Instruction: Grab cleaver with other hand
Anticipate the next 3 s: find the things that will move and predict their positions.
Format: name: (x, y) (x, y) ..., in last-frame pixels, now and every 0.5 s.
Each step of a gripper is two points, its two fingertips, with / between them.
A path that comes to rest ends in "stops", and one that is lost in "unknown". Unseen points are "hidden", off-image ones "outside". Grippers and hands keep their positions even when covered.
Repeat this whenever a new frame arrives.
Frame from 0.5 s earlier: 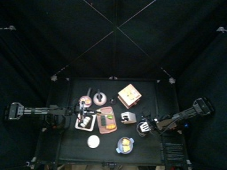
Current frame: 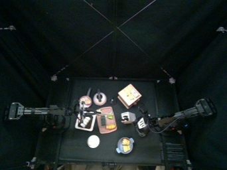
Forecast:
right gripper: (132, 124)/(132, 116) (129, 115)/(130, 108) (126, 107)/(128, 100) (119, 111)/(120, 103) (110, 113)/(111, 106) (108, 113)/(109, 107) (107, 113)/(108, 108)

